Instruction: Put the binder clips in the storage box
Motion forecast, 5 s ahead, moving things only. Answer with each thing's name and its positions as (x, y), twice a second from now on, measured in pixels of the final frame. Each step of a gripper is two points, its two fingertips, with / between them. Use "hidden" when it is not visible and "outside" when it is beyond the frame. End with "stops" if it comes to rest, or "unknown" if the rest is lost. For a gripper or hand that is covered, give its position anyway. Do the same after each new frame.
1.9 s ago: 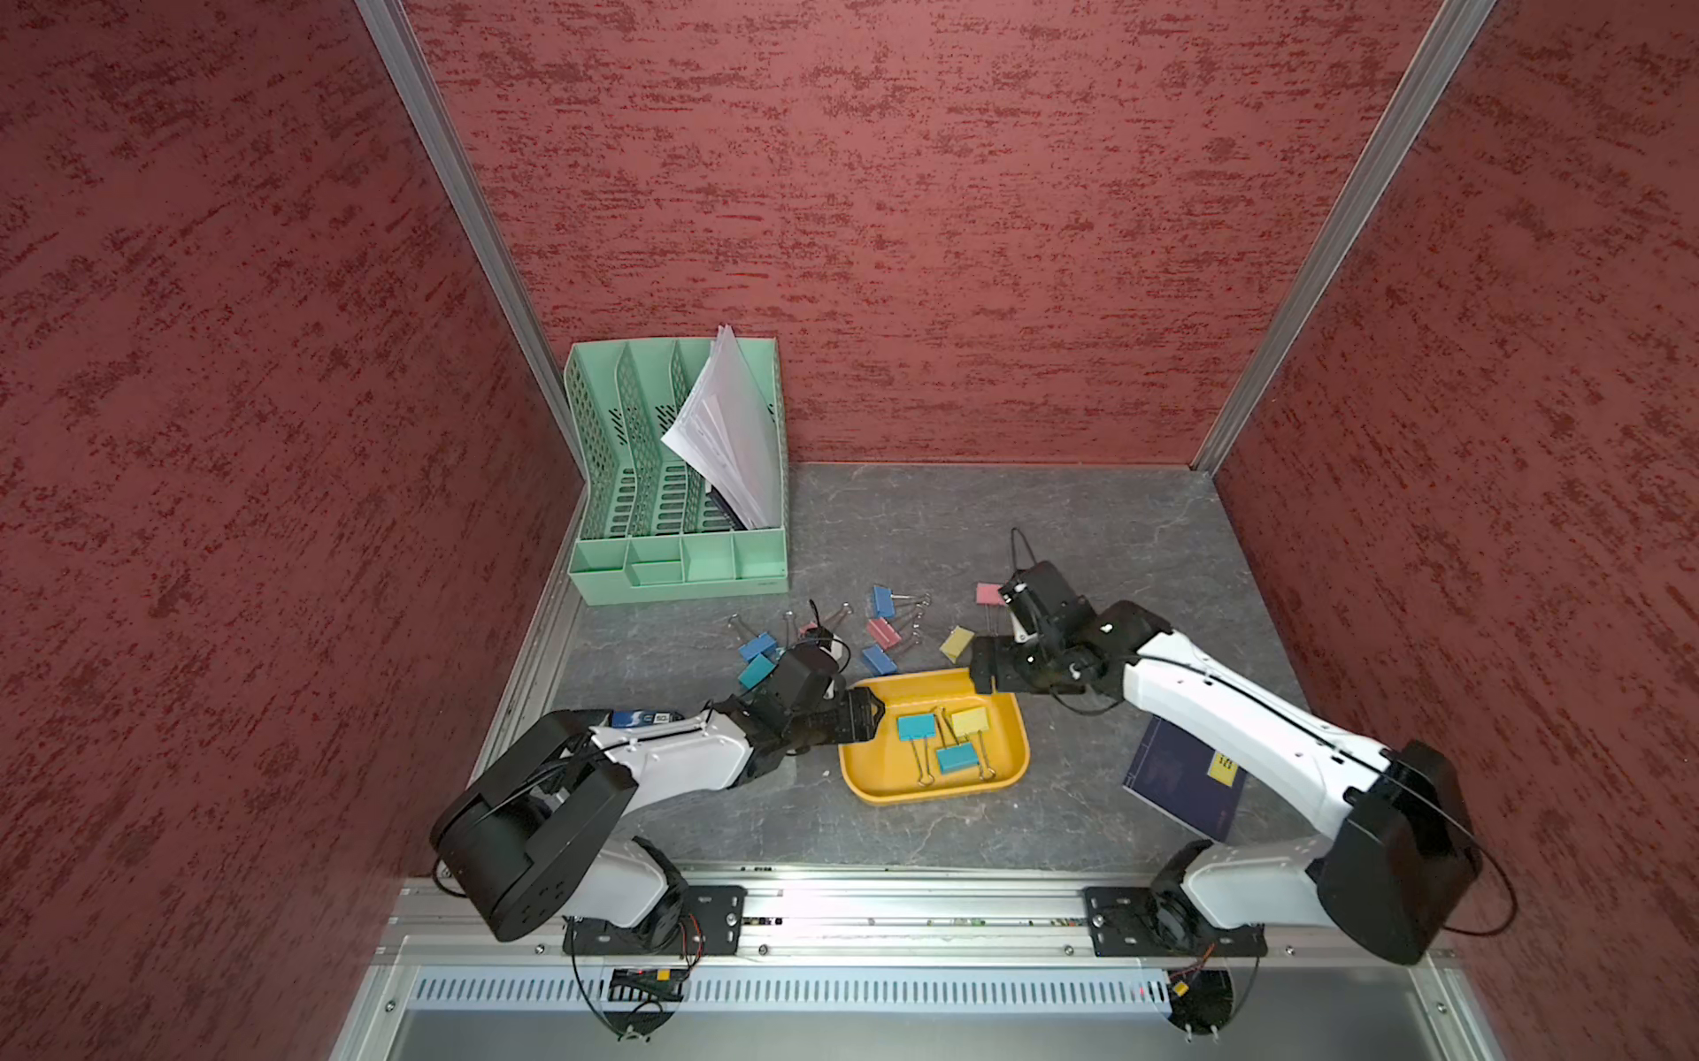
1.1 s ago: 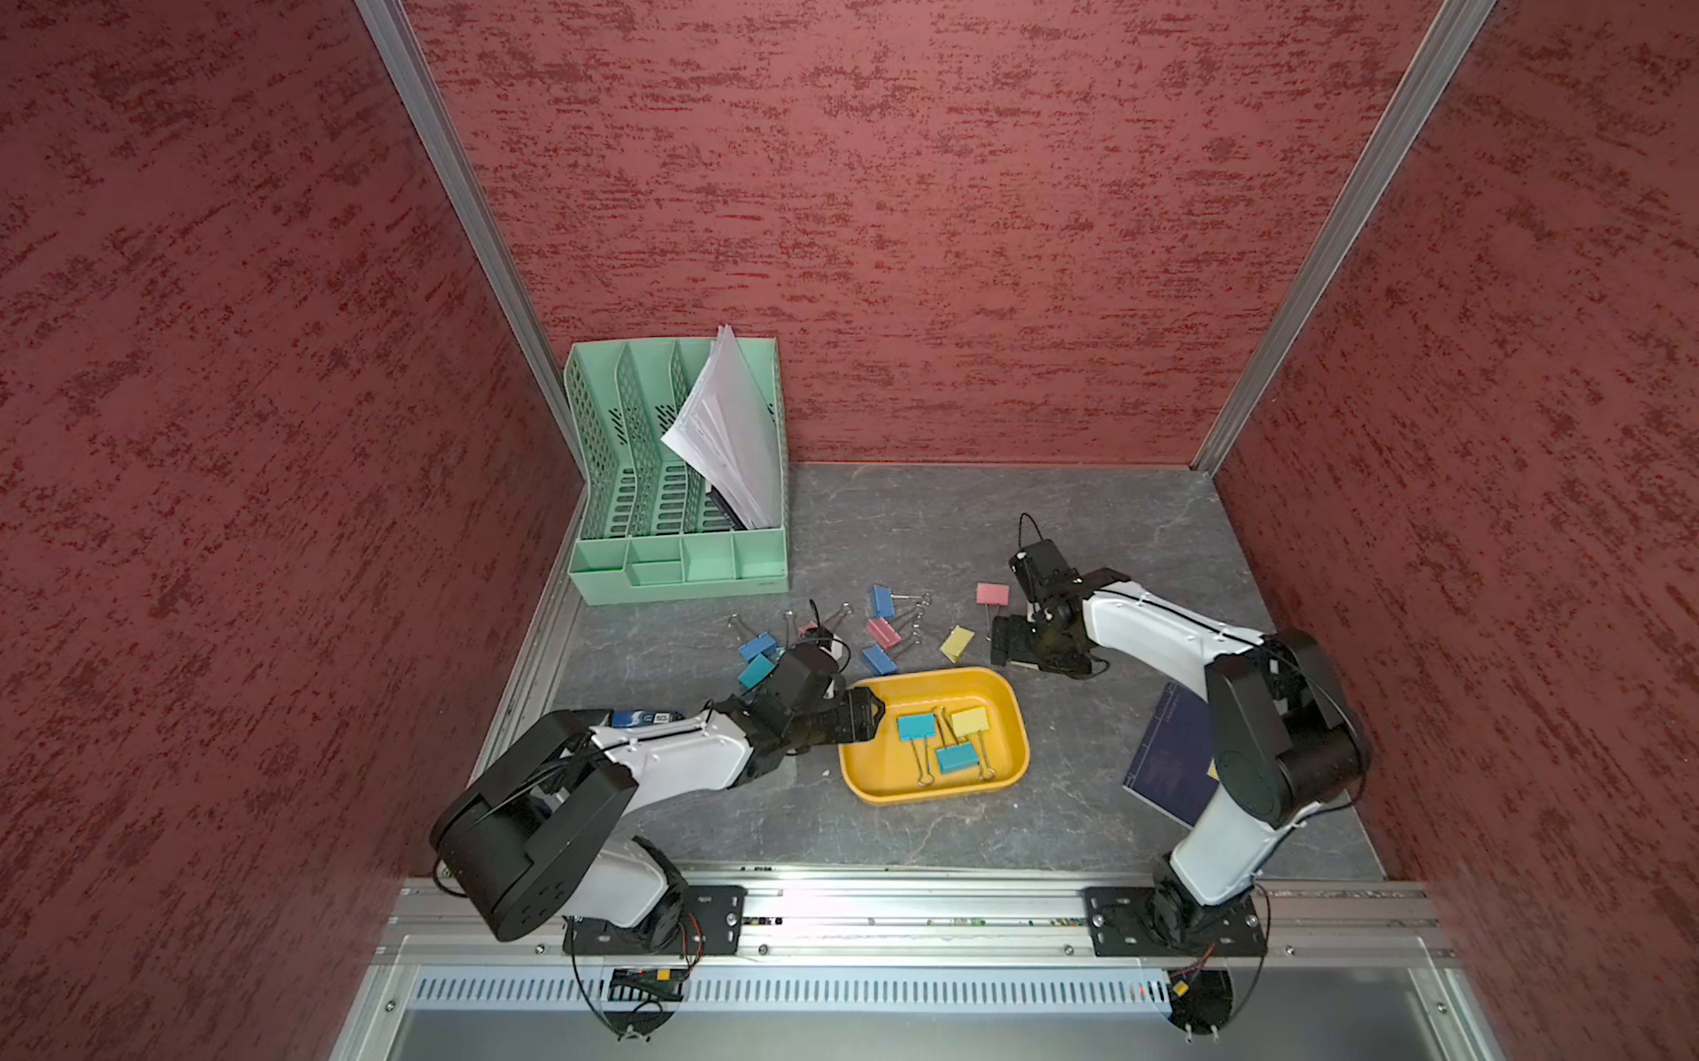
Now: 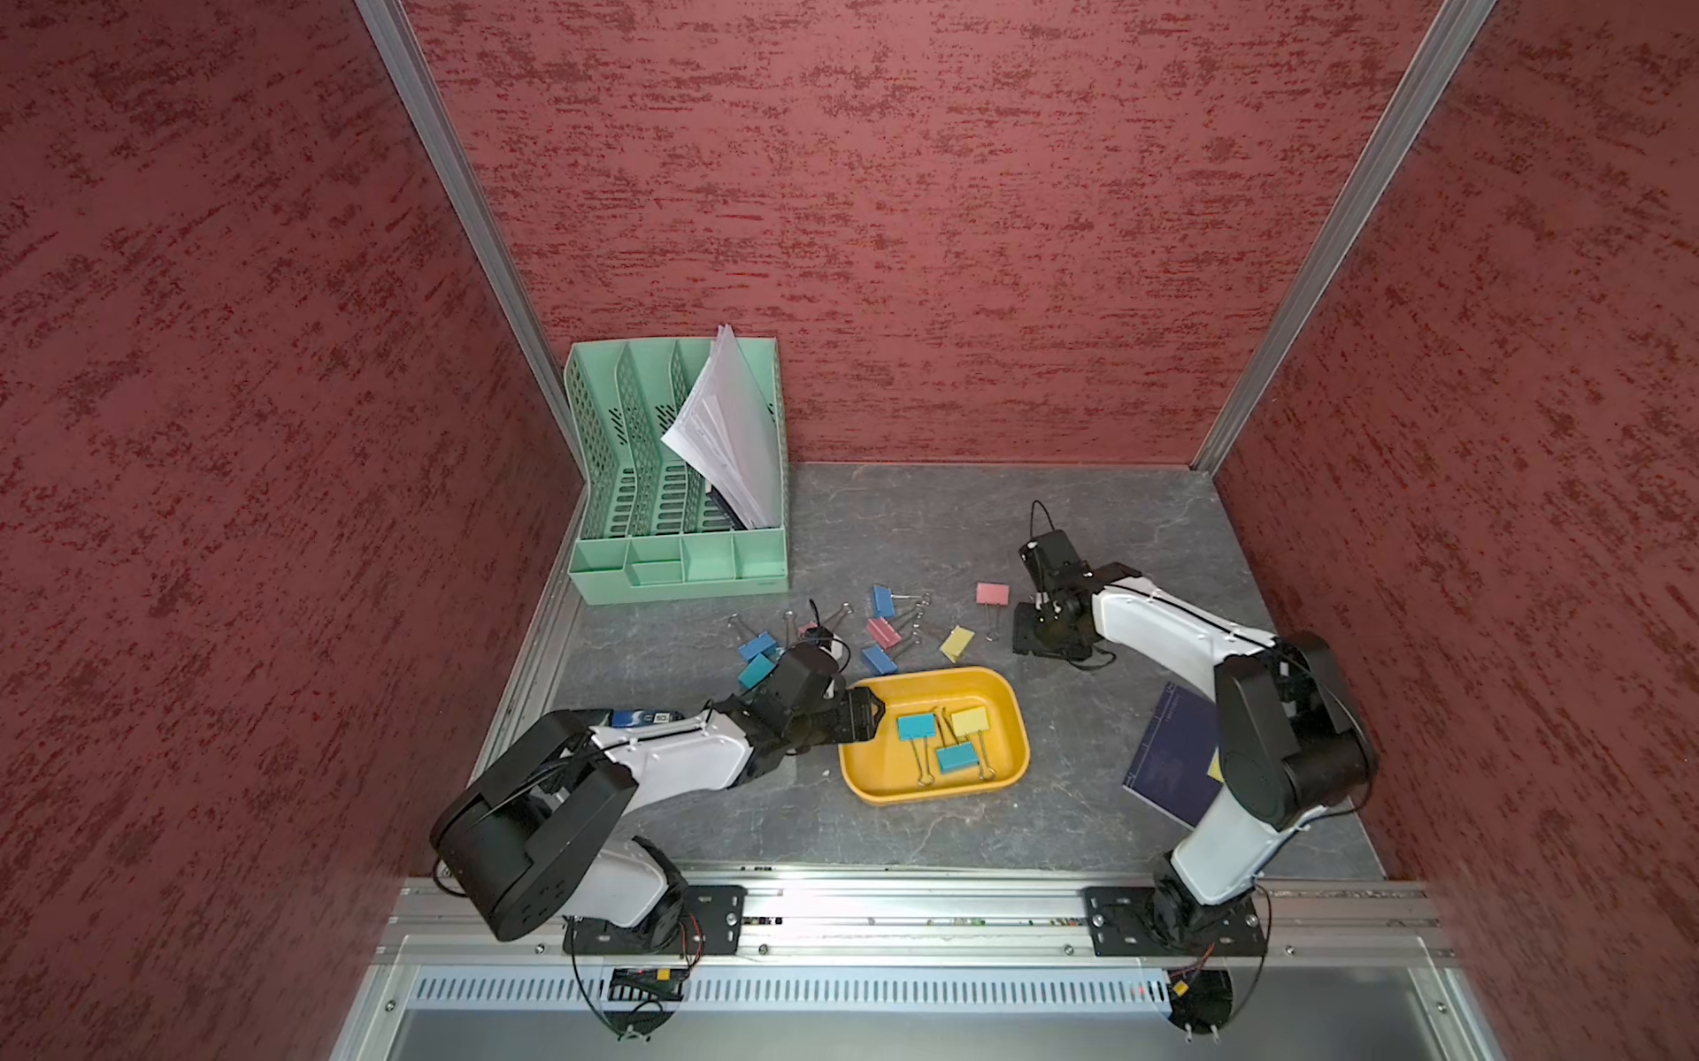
yellow storage box: (934, 735) (934, 735) (934, 735) (934, 735) (937, 735) (940, 732) (940, 732) (940, 732) (943, 732) (947, 735) (971, 743)
pink binder clip: (990, 594) (990, 594) (990, 594) hidden hidden hidden hidden hidden hidden hidden (958, 719)
teal binder clip: (916, 727) (916, 727) (916, 727) (916, 727) (918, 727) (921, 724) (921, 724) (921, 724) (924, 724) hidden (956, 740)
robot's left gripper: (841, 714)/(883, 710) (841, 714)/(883, 710) (841, 714)/(883, 711) (841, 714)/(883, 711) (844, 712)/(886, 709) (845, 710)/(887, 707) (844, 710)/(887, 707) (844, 710)/(887, 707) (847, 708)/(890, 705) (853, 712)/(896, 710) (881, 733)/(925, 736)
robot's right gripper: (1021, 642)/(1054, 647) (959, 674)/(994, 671) (951, 743)/(1003, 737) (968, 600)/(1028, 603) (966, 600)/(1020, 603) (962, 597)/(1015, 600) (978, 595)/(1013, 597) (983, 580)/(1015, 581) (930, 682)/(965, 676) (916, 719)/(967, 712) (971, 771)/(1023, 766)

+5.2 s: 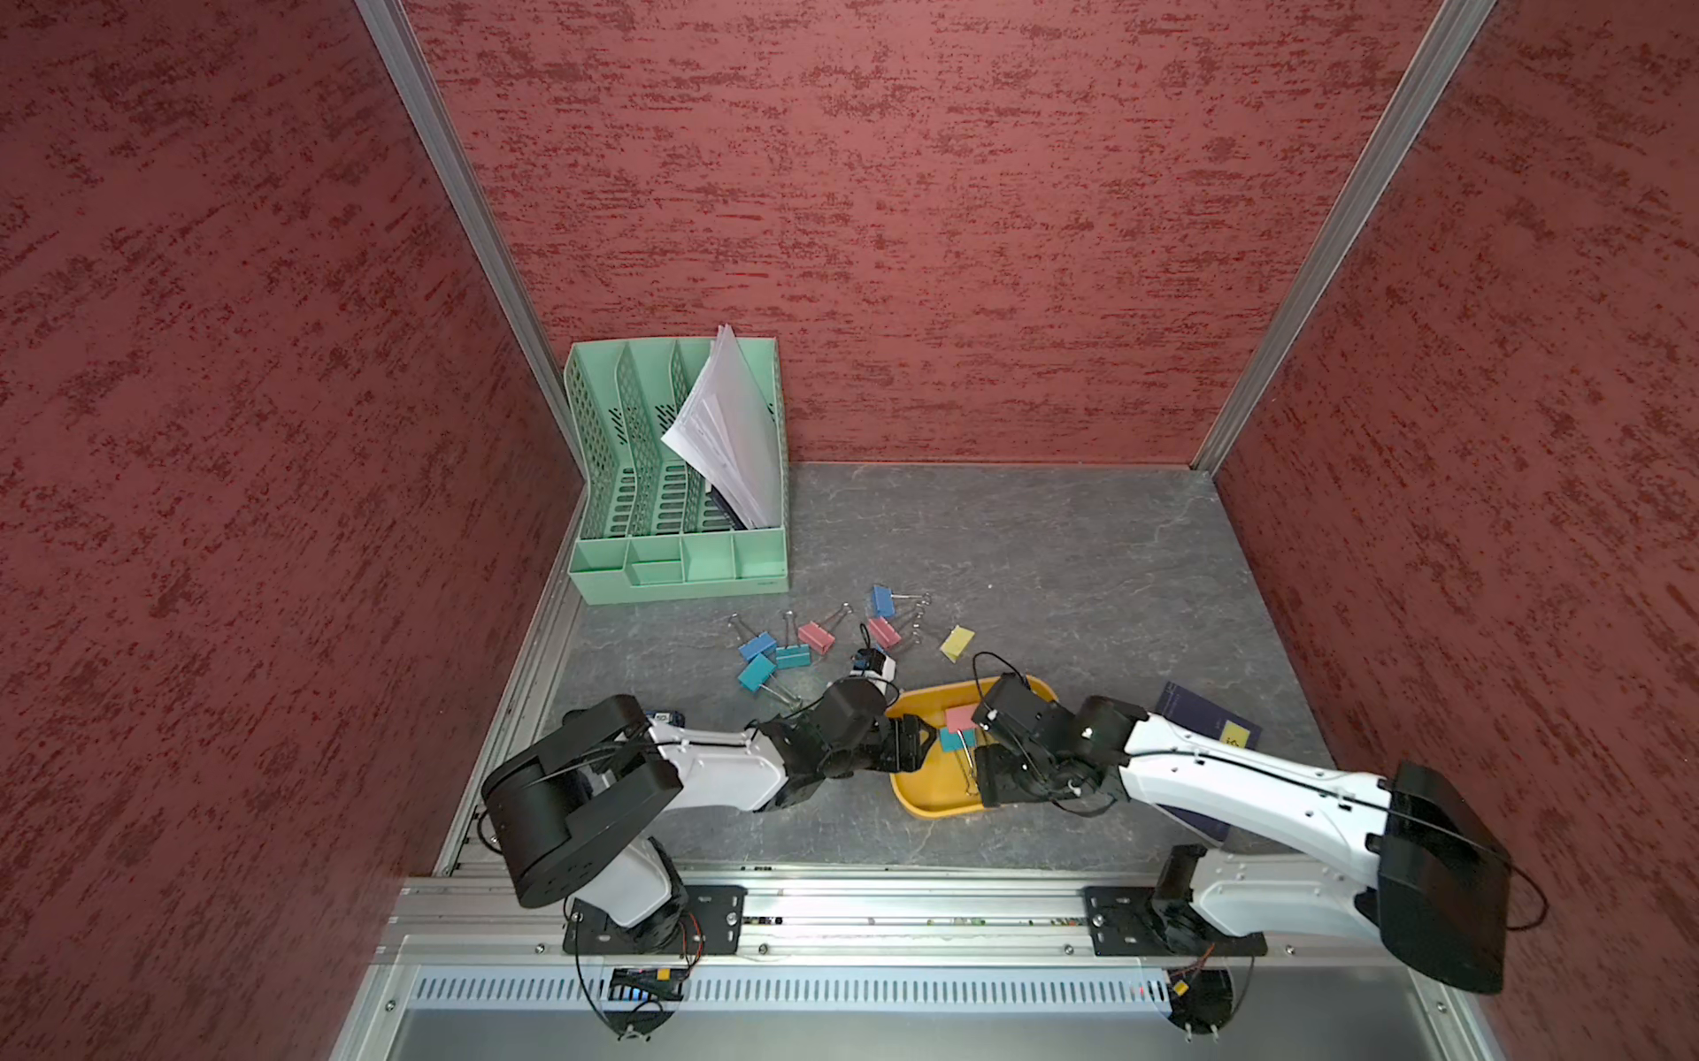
robot's left gripper: (891, 736)/(934, 740) (897, 740)/(939, 743) (897, 739)/(941, 743) (897, 739)/(941, 742) (897, 738)/(940, 741) (896, 738)/(940, 740) (896, 738)/(939, 740) (896, 737)/(940, 740) (897, 734)/(940, 736) (889, 730)/(933, 732) (821, 705)/(874, 696)
robot's right gripper: (979, 786)/(1032, 781) (964, 700)/(1030, 693) (952, 653)/(999, 621) (942, 662)/(978, 624) (944, 666)/(979, 628) (948, 652)/(973, 626) (956, 629)/(980, 607) (984, 670)/(1016, 648) (980, 743)/(1016, 724) (978, 728)/(1020, 709) (961, 663)/(1016, 650)

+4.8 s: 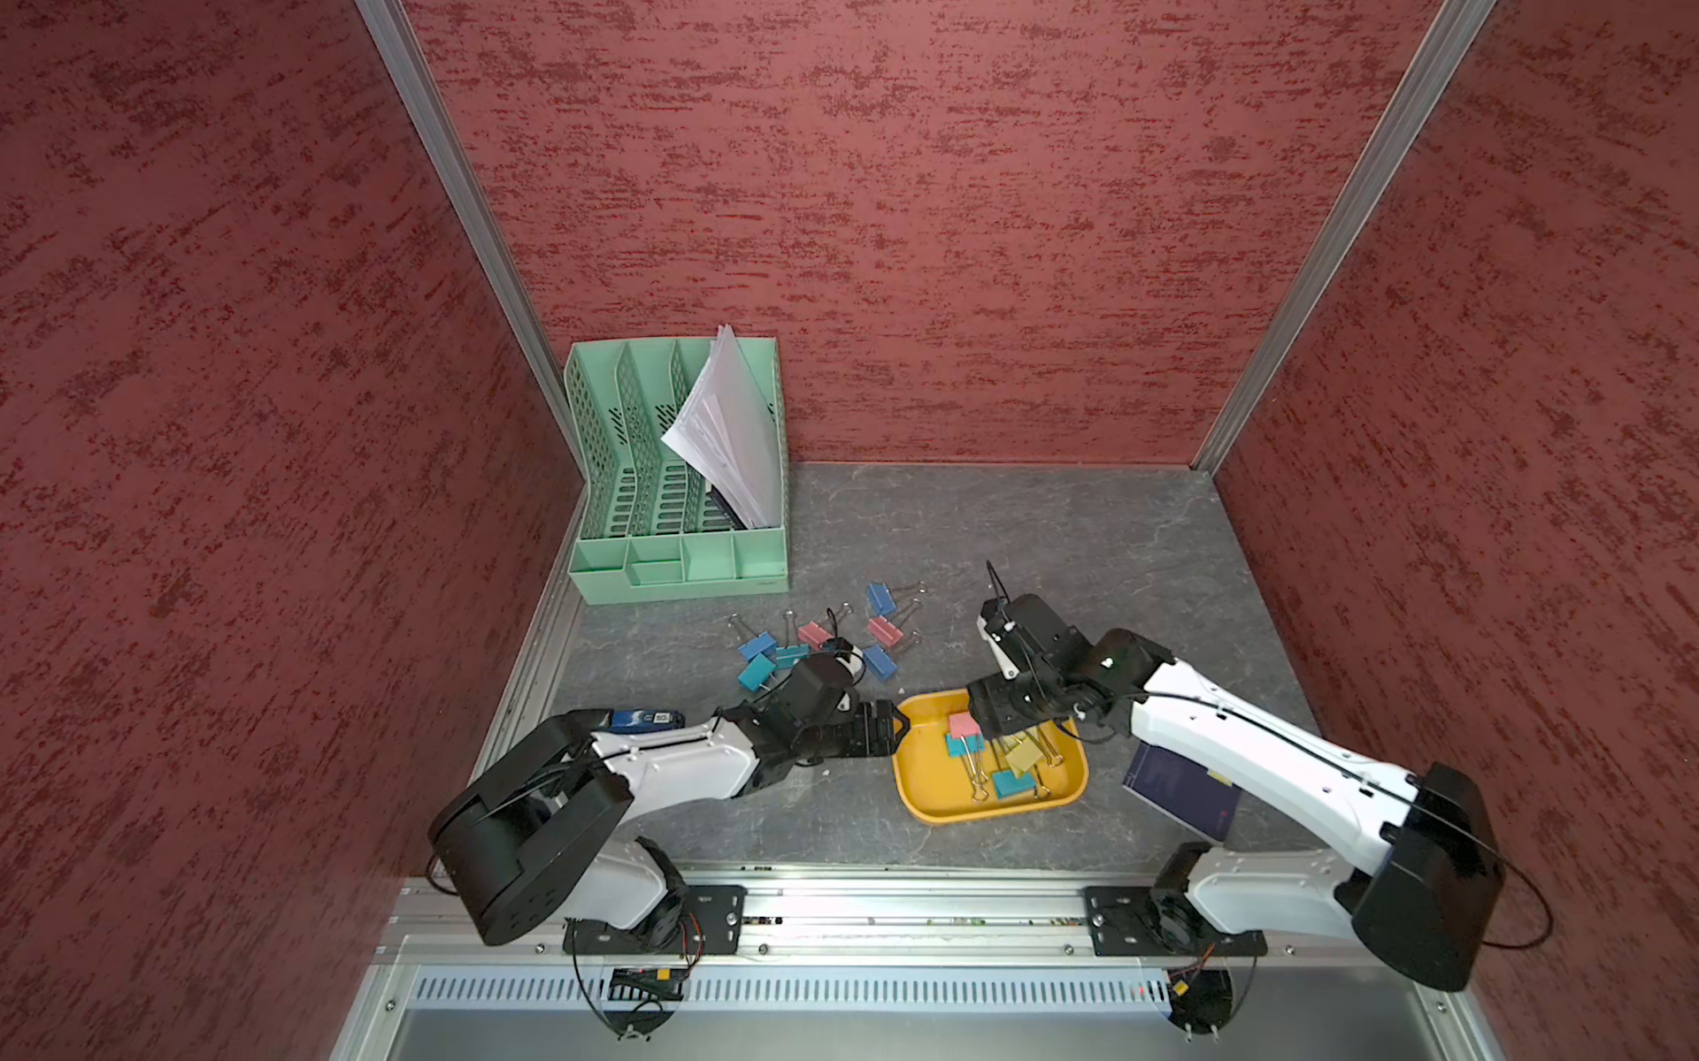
yellow storage box: (990, 753) (979, 748) (974, 745) (974, 745) (972, 745) (956, 749) stops
yellow binder clip: (1022, 759) (1014, 755) (1011, 753) (1011, 753) (1009, 753) (996, 759) stops
pink binder clip: (966, 724) (959, 718) (956, 716) (956, 716) (953, 716) (942, 718) stops
teal binder clip: (961, 743) (953, 739) (950, 737) (950, 737) (948, 737) (934, 739) stops
teal binder clip: (1011, 782) (1002, 781) (998, 780) (998, 780) (995, 780) (980, 786) stops
yellow binder clip: (1014, 740) (1006, 738) (1003, 737) (1003, 737) (1001, 737) (989, 743) stops
robot's left gripper: (858, 728)/(908, 725) (806, 668)/(860, 658) (797, 649)/(850, 637) (862, 712)/(918, 720) (834, 750)/(892, 751) (809, 752)/(867, 747) stops
robot's right gripper: (973, 709)/(1024, 692) (914, 621)/(962, 599) (891, 608)/(932, 584) (915, 608)/(958, 584) (903, 620)/(936, 585) (899, 561)/(939, 537) (919, 586)/(959, 562) (931, 627)/(975, 601) (900, 606)/(945, 583) (882, 612)/(927, 590) (883, 623)/(926, 601)

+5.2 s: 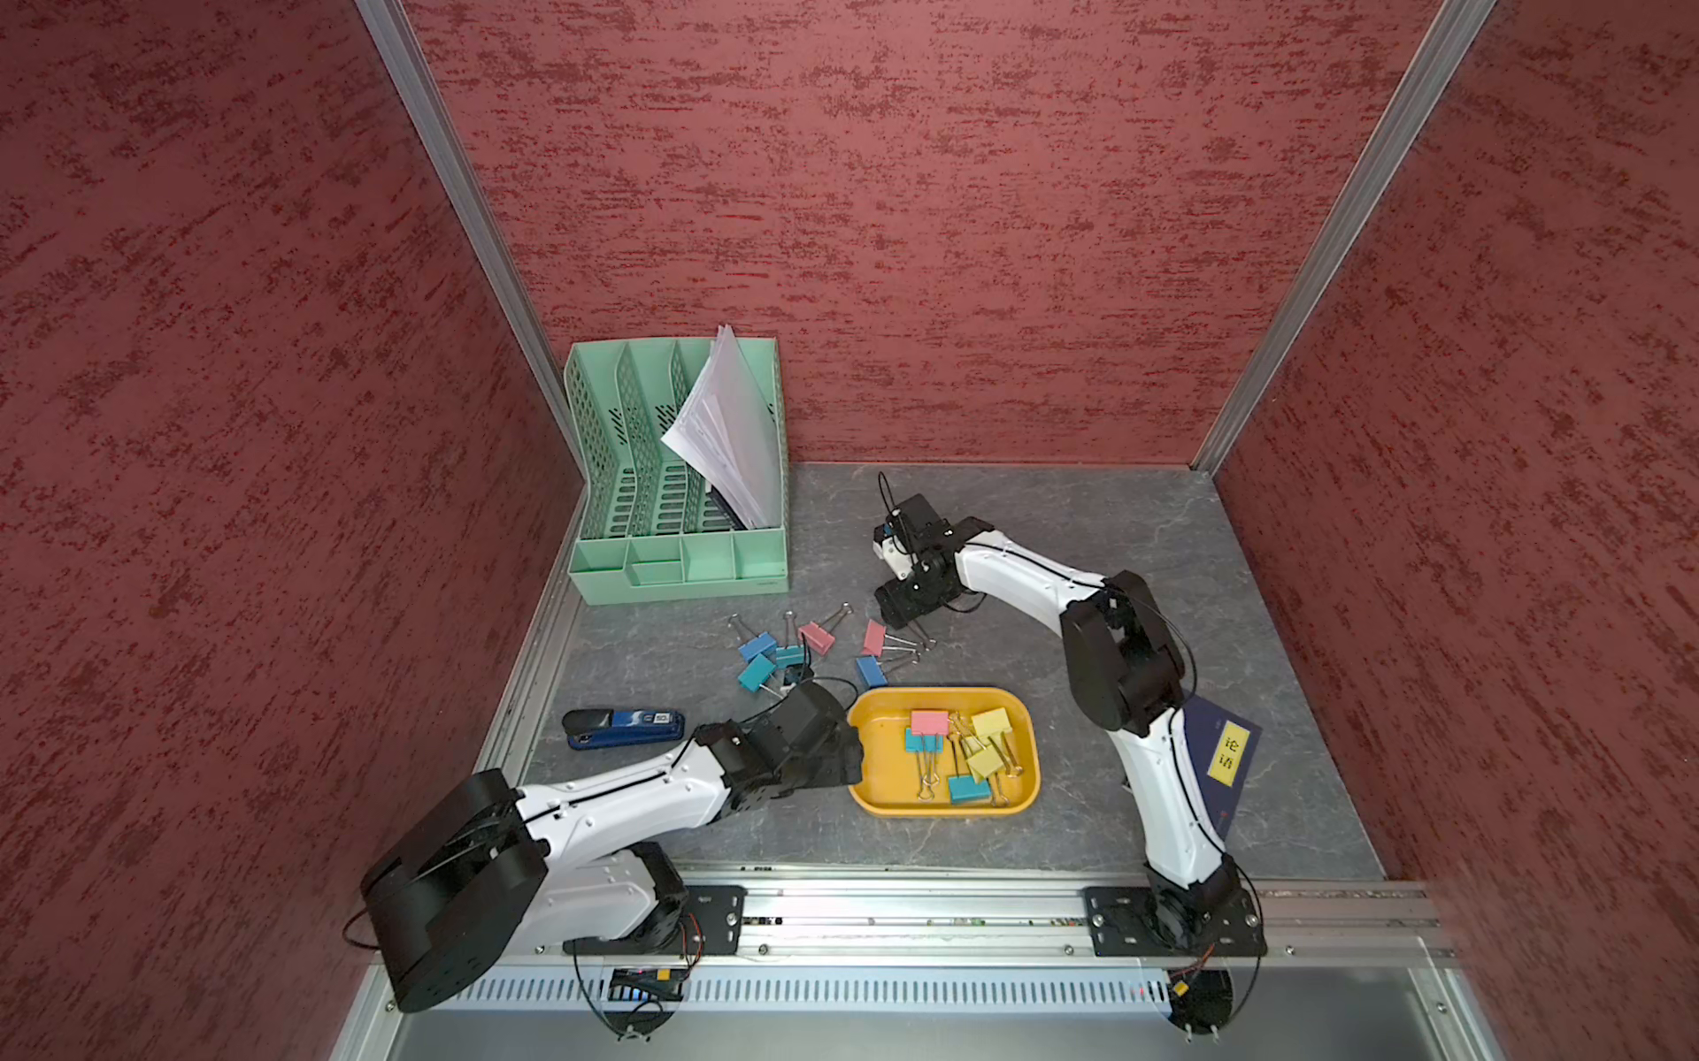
pink binder clip: (873, 637) (873, 637) (873, 637) (873, 637) hidden (873, 637) (873, 637) (873, 637) hidden (871, 576) hidden
blue binder clip: (868, 671) (868, 671) (868, 671) (868, 671) (868, 671) (868, 671) (868, 671) (870, 671) (876, 666) (861, 616) hidden
robot's left gripper: (802, 758)/(860, 753) (801, 757)/(860, 752) (801, 757)/(861, 751) (800, 748)/(861, 742) (769, 737)/(832, 726) (801, 667)/(864, 659) (824, 661)/(875, 653) (854, 664)/(865, 662) (869, 651)/(877, 649) (846, 600)/(862, 597) (895, 604)/(896, 604)
robot's right gripper: (886, 617)/(922, 598) (895, 613)/(920, 599) (900, 596)/(927, 580) (884, 725)/(912, 704) (865, 735)/(914, 703) (973, 695)/(1031, 683) (1024, 727)/(1059, 724) (1035, 728)/(1046, 728) stops

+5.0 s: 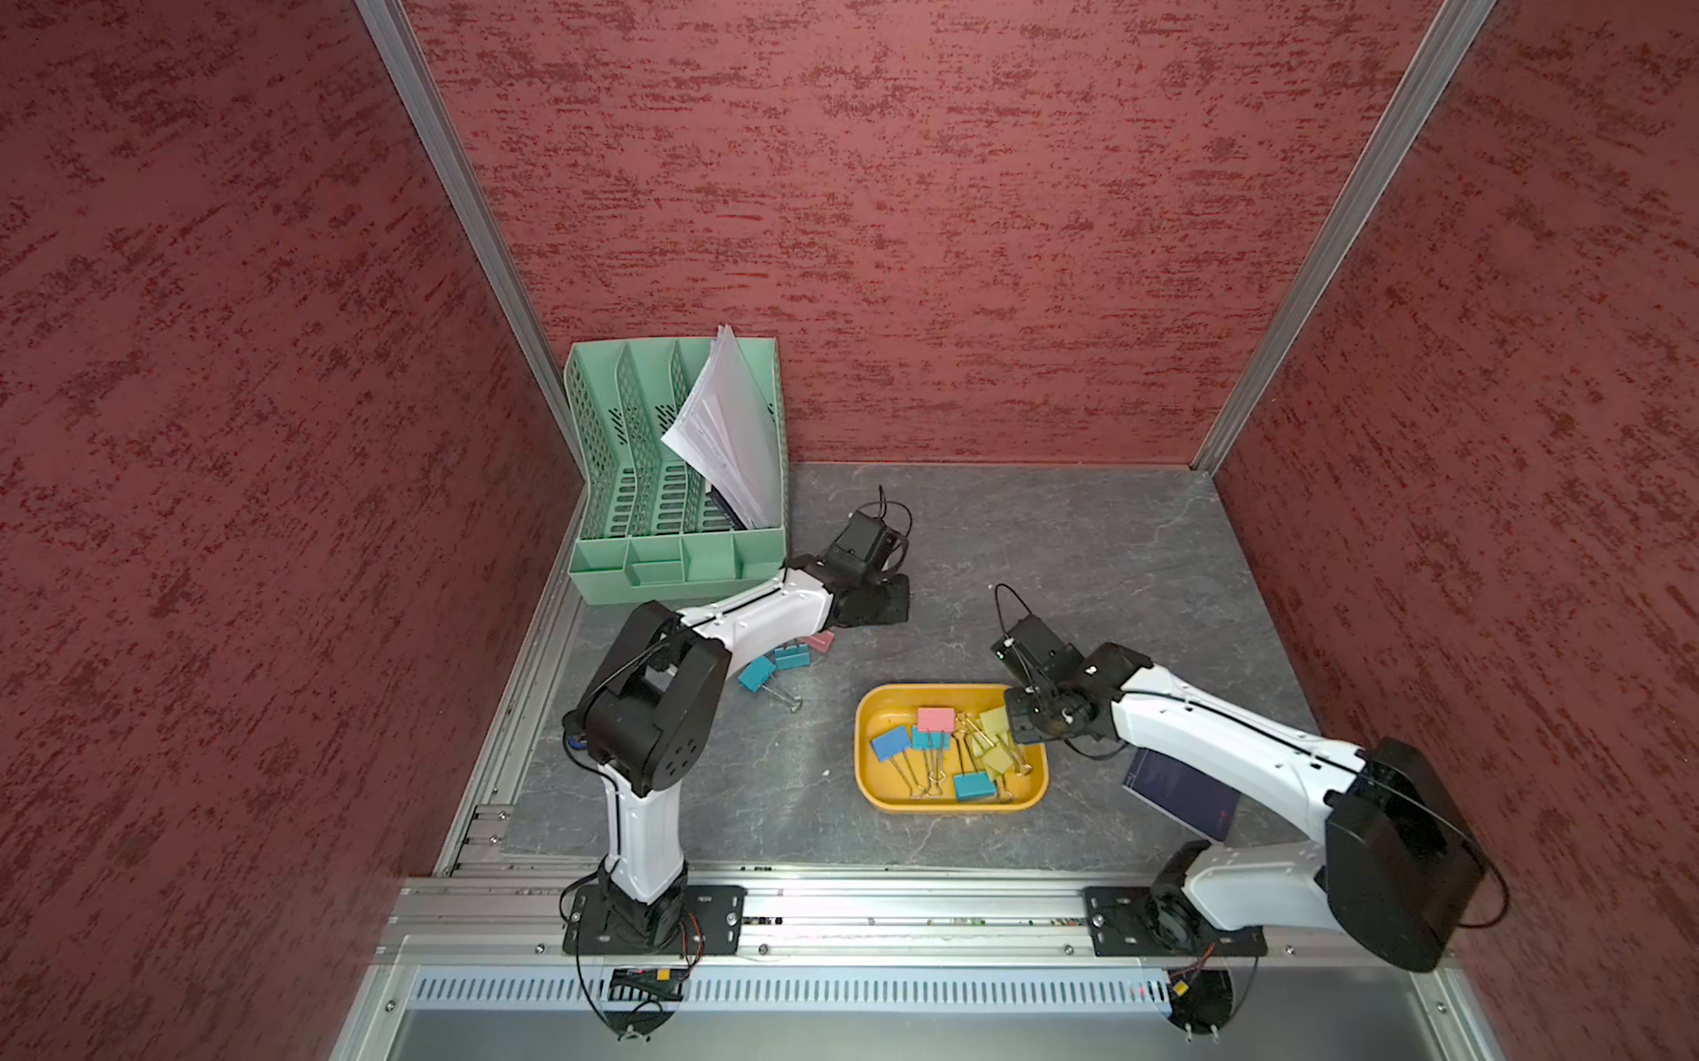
robot's left gripper: (895, 604)/(895, 604) (890, 597)/(890, 597) (913, 560)/(913, 560) (903, 583)/(904, 583) (866, 646)/(867, 646) (870, 618)/(915, 624) (852, 609)/(901, 631) (856, 610)/(897, 646) (855, 604)/(890, 639) (868, 610)/(889, 632) (901, 576)/(928, 605)

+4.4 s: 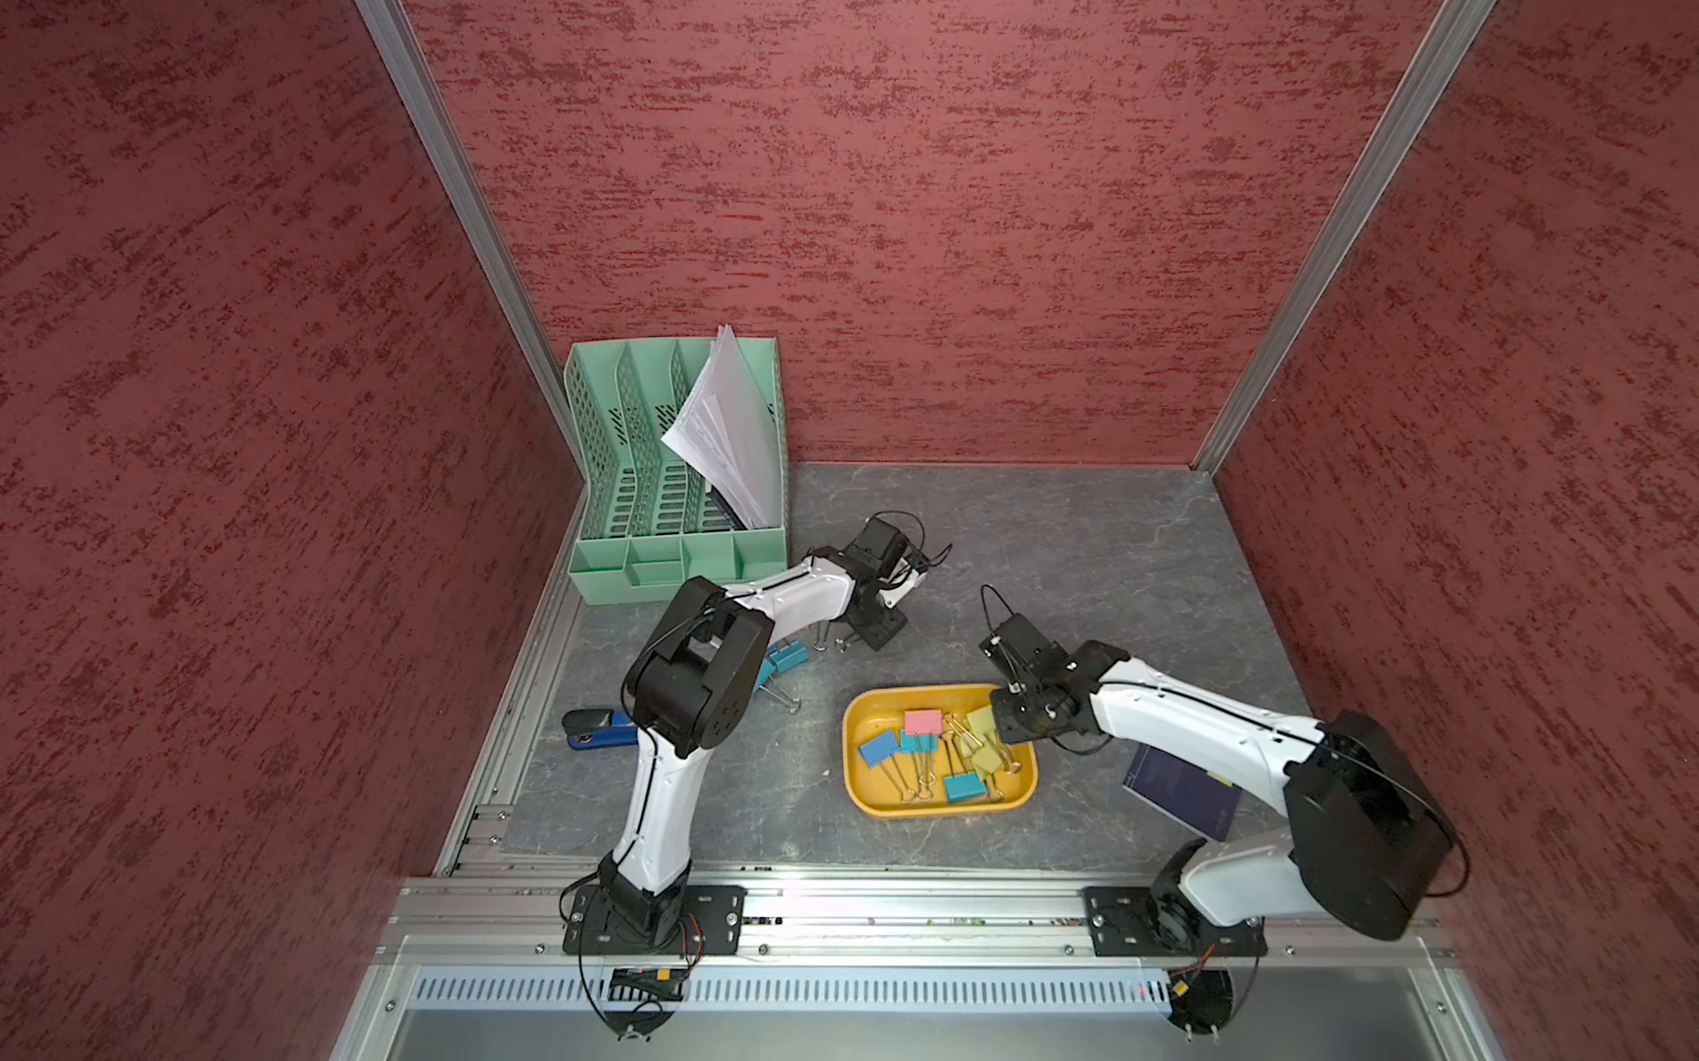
robot's left gripper: (869, 611)/(890, 634) (873, 564)/(899, 589) (919, 681)/(945, 712) (883, 658)/(935, 702) (798, 608)/(859, 620) (807, 591)/(859, 594) (810, 593)/(856, 596) (813, 601)/(847, 604) (820, 595)/(851, 600) (907, 669)/(937, 694) (917, 739)/(953, 788)

